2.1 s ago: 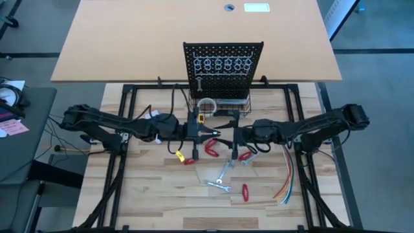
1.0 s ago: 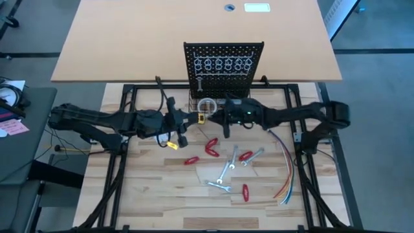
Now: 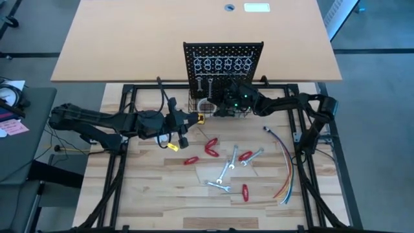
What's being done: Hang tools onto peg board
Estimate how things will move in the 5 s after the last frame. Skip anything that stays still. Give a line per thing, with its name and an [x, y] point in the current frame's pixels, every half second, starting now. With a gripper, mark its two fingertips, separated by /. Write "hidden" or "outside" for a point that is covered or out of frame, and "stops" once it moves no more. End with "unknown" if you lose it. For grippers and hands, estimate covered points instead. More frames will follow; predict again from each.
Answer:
robot's right gripper: [208, 99]/[208, 98] [206, 99]/[206, 99] [206, 100]/[206, 99] [203, 103]/[203, 102] [206, 100]/[206, 99] [206, 97]/[206, 97] [207, 96]/[207, 96] [207, 97]/[208, 95] [208, 101]/[210, 96] [214, 102]/[217, 96] [221, 138]/[218, 129]

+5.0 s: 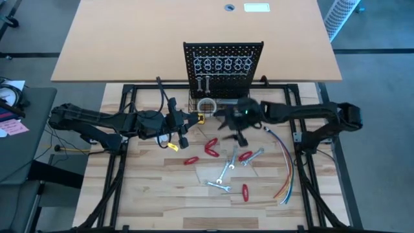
silver combination wrench: [219, 186] [219, 186] [219, 186] [219, 186] [218, 184] [217, 180] [216, 177] [217, 177] [217, 177] [218, 178] [223, 184]
silver combination wrench: [224, 172] [224, 172] hidden hidden hidden hidden [227, 162] stops
robot's left gripper: [199, 116]/[200, 119] [200, 118]/[201, 121] [203, 125]/[204, 128] [203, 141]/[204, 145] [211, 153]/[211, 156] [216, 177]/[217, 180] [214, 175]/[215, 178] [212, 176]/[213, 179] [212, 178]/[212, 181] [211, 177]/[211, 180] [204, 171]/[205, 174]
robot's right gripper: [221, 138]/[218, 129] [228, 177]/[221, 169] [218, 181]/[213, 172] [217, 190]/[214, 180] [213, 191]/[212, 181] [214, 184]/[214, 178] [215, 178]/[215, 175] [216, 180]/[216, 178] [212, 183]/[212, 175] [214, 180]/[215, 176] [217, 176]/[217, 174]

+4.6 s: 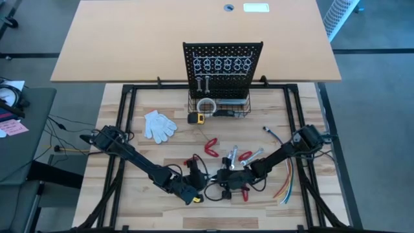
silver combination wrench: [218, 178] [225, 185] [232, 193] [231, 197] [224, 198] [220, 196] stops
robot's left gripper: [210, 175]/[211, 178] [205, 173]/[206, 175] [221, 188]/[220, 191] [228, 188]/[226, 195] [229, 192]/[227, 203] [229, 187]/[227, 199] [229, 185]/[228, 197] [229, 187]/[228, 194] [228, 193]/[227, 198] [227, 193]/[227, 198] [227, 192]/[226, 202]
robot's right gripper: [215, 179]/[215, 177] [218, 175]/[218, 173] [233, 194]/[232, 192] [233, 198]/[232, 196] [225, 200]/[224, 198] [221, 195]/[221, 193] [221, 198]/[221, 196] [223, 201]/[222, 199] [219, 195]/[218, 193] stops

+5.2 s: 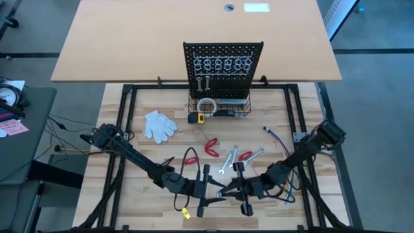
silver combination wrench: [219, 194] [215, 197] [216, 190] [217, 183] [218, 177] [220, 177] [222, 177] [224, 178] [228, 175] [231, 151] [228, 126]
robot's left gripper: [228, 189]/[227, 200] [228, 185]/[227, 195] [226, 191]/[226, 191] [221, 179]/[222, 179] [218, 178]/[218, 179] [218, 178]/[218, 179] [221, 179]/[221, 184] [225, 181]/[225, 186] [225, 182]/[225, 183] [229, 164]/[229, 164] [229, 114]/[229, 115]
robot's right gripper: [220, 193]/[220, 191] [216, 198]/[216, 195] [217, 200]/[217, 198] [223, 190]/[225, 182] [217, 185]/[217, 175] [212, 181]/[212, 177] [220, 177]/[220, 176] [222, 180]/[222, 179] [222, 180]/[222, 178] [244, 169]/[248, 161] [243, 170]/[246, 164]

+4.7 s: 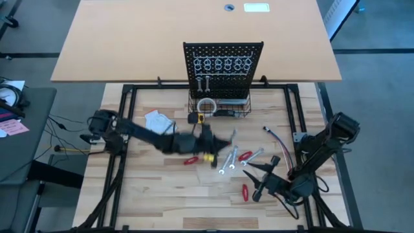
silver combination wrench: [232, 137] [225, 119] [217, 101] [214, 90] [216, 91] [215, 90] [215, 89] [215, 85] stops
robot's left gripper: [232, 143]/[232, 143] [223, 109]/[223, 109] [216, 101]/[217, 101] [216, 101]/[216, 101] [219, 101]/[219, 101] [217, 98]/[217, 98] [215, 97]/[217, 98] [212, 102]/[216, 104] [201, 123]/[205, 128] [193, 160]/[197, 166] [208, 171]/[211, 178]
robot's right gripper: [244, 170]/[247, 163] [242, 171]/[246, 165] [240, 168]/[244, 161] [240, 168]/[244, 162] [240, 168]/[244, 162] [241, 169]/[244, 162] [241, 169]/[244, 162] [241, 169]/[244, 163] [241, 170]/[244, 164] [225, 187]/[224, 180] [228, 165]/[232, 157]

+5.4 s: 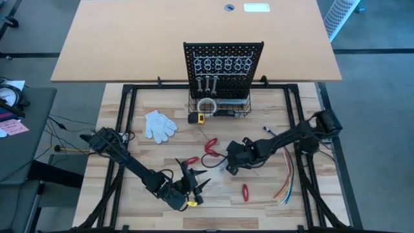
silver combination wrench: [226, 162] [218, 164] [218, 162] [222, 168] [224, 172] [223, 172] [220, 172] [221, 170] [222, 169] [229, 193] [232, 206]
robot's left gripper: [208, 171]/[211, 178] [208, 172]/[211, 179] [208, 172]/[211, 179] [208, 172]/[211, 179] [208, 172]/[211, 179] [207, 172]/[210, 179] [207, 172]/[210, 179] [207, 172]/[210, 179] [206, 173]/[209, 180] [217, 182]/[218, 191] [225, 188]/[224, 197]
robot's right gripper: [229, 158]/[233, 153] [223, 171]/[222, 164] [215, 178]/[216, 173] [226, 186]/[226, 183] [221, 179]/[222, 175] [218, 168]/[223, 160] [214, 170]/[214, 169] [211, 174]/[211, 173] [220, 169]/[221, 167] [224, 194]/[223, 192] [234, 208]/[232, 206]

